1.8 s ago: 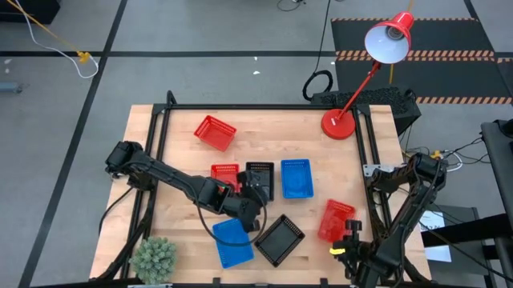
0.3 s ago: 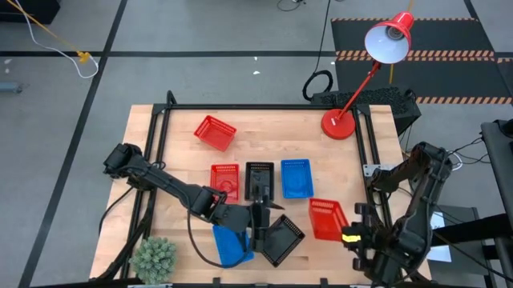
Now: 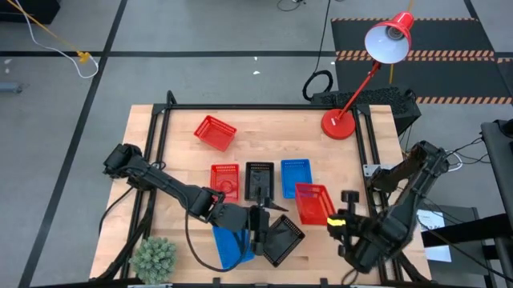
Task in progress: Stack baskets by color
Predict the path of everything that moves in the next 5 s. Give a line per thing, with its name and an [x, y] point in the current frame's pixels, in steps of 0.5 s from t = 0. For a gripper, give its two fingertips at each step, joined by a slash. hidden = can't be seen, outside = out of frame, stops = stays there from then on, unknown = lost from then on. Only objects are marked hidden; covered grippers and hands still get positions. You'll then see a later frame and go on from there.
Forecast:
red plastic basket: [315, 204] [296, 191] [283, 187] [280, 184] [277, 181] [273, 183] [251, 185] [238, 189] [228, 184] [224, 180] [224, 179]
robot's left gripper: [289, 211]/[287, 229] [288, 205]/[287, 223] [285, 197]/[285, 214] [278, 190]/[279, 202] [277, 195]/[277, 196] [270, 201]/[270, 201] [245, 202]/[245, 202] [231, 213]/[231, 213] [221, 205]/[221, 205] [217, 195]/[217, 195] [218, 194]/[218, 195]
robot's right gripper: [329, 216]/[329, 216] [311, 205]/[311, 205] [298, 200]/[298, 200] [293, 194]/[293, 193] [291, 193]/[291, 192] [287, 210]/[286, 205] [306, 228]/[306, 217] [323, 231]/[321, 220] stops

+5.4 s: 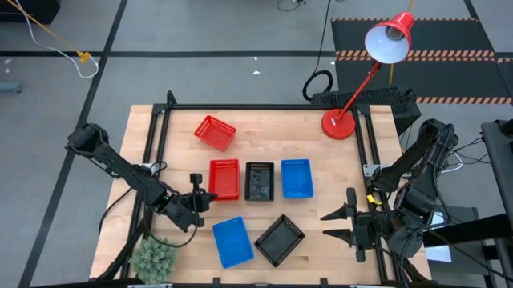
blue plastic basket: [232, 242] [232, 242] [232, 242] [232, 242] [232, 242] [232, 242] [232, 242] [232, 242] [230, 240] [228, 241] [232, 253]
robot's left gripper: [218, 195]/[218, 196] [218, 193]/[218, 199] [219, 191]/[220, 201] [221, 187]/[223, 197] [226, 191]/[228, 202] [230, 207]/[231, 219] [237, 245]/[236, 257] [224, 259]/[221, 271] [224, 252]/[221, 258] [226, 256]/[226, 257] [233, 259]/[232, 259]
robot's right gripper: [323, 231]/[321, 219] [323, 231]/[321, 219] [323, 231]/[321, 219] [323, 231]/[321, 219] [323, 231]/[321, 219] [323, 231]/[322, 219] [322, 232]/[320, 220] [322, 232]/[320, 221] [322, 232]/[320, 221] [322, 232]/[320, 221] [312, 247]/[308, 236]

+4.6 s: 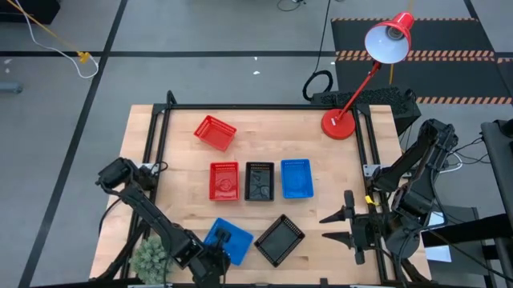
blue plastic basket: [228, 242] [233, 256] [231, 254] [232, 252] [234, 249] [237, 248] [242, 241] [259, 232] [279, 205] [287, 177] [287, 177]
robot's left gripper: [227, 258]/[226, 259] [234, 258]/[234, 258] [233, 254]/[233, 254] [235, 252]/[235, 252] [236, 250]/[236, 250] [240, 248]/[240, 248] [241, 251]/[240, 252] [239, 243]/[239, 254] [237, 242]/[238, 251] [239, 240]/[241, 249] [241, 238]/[243, 246]
robot's right gripper: [322, 234]/[320, 222] [306, 249]/[302, 238] [286, 258]/[281, 248] [264, 260]/[258, 246] [256, 258]/[251, 246] [254, 257]/[251, 251] [254, 254]/[253, 253] [270, 248]/[270, 247] [289, 226]/[289, 226] [292, 197]/[292, 197] [287, 196]/[287, 195]

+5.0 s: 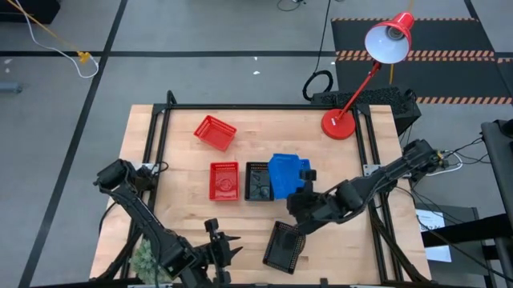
blue plastic basket: [287, 177] [293, 178] [297, 172] [297, 175] stops
robot's left gripper: [241, 238]/[243, 246] [240, 238]/[242, 247] [240, 238]/[242, 247] [240, 238]/[242, 247] [240, 238]/[242, 247] [240, 238]/[242, 247] [241, 238]/[242, 247] [257, 252]/[257, 261] [277, 261]/[274, 275] [285, 270]/[281, 284] [280, 260]/[278, 272]
robot's right gripper: [287, 196]/[287, 195] [290, 195]/[290, 194] [293, 190]/[293, 189] [293, 193]/[293, 192] [295, 191]/[295, 191] [295, 191]/[295, 190] [292, 195]/[293, 185] [300, 212]/[300, 200] [314, 220]/[313, 208] stops

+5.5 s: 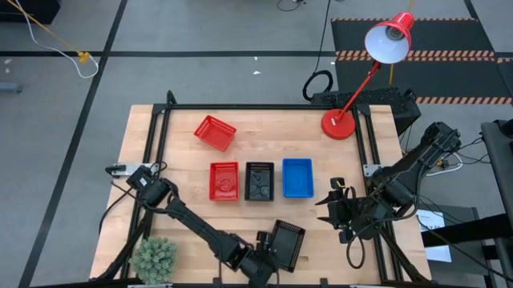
black plastic basket: [285, 246] [284, 248] [281, 247] [277, 228] [273, 199] [269, 190] [265, 181] [263, 178] stops
robot's left gripper: [276, 257]/[274, 268] [273, 263]/[273, 264] [270, 271]/[269, 272] [264, 244]/[264, 245] [264, 219]/[264, 220] [260, 213]/[260, 213] [262, 202]/[262, 203] [259, 195]/[259, 196] [257, 195]/[257, 197] [255, 190]/[254, 197] [252, 185]/[251, 195]
robot's right gripper: [316, 217]/[315, 205] [316, 217]/[315, 205] [316, 217]/[315, 205] [316, 217]/[315, 205] [316, 217]/[315, 205] [313, 212]/[312, 201] [312, 208]/[312, 205] stops

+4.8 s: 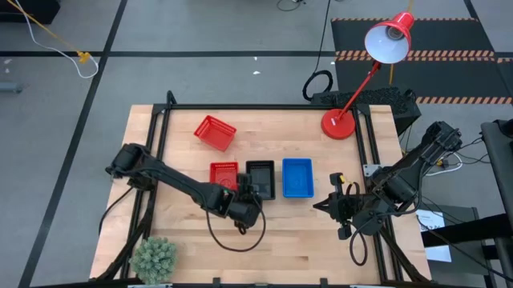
red plastic basket: [215, 133] [215, 133] [215, 133] [215, 133] [215, 133] [217, 138] [220, 146] [222, 154] [222, 163] [219, 173] [220, 178]
robot's left gripper: [257, 191]/[256, 201] [240, 167]/[242, 176] [223, 143]/[227, 150] [222, 137]/[228, 143] [224, 140]/[230, 148] [227, 144]/[227, 145] [224, 155]/[225, 155] [221, 170]/[221, 170] [213, 177]/[213, 177] [209, 190]/[209, 191] [214, 199]/[214, 200]
robot's right gripper: [313, 206]/[313, 206] [312, 206]/[312, 206] [310, 204]/[310, 204] [305, 193]/[305, 193] [302, 188]/[302, 188] stops

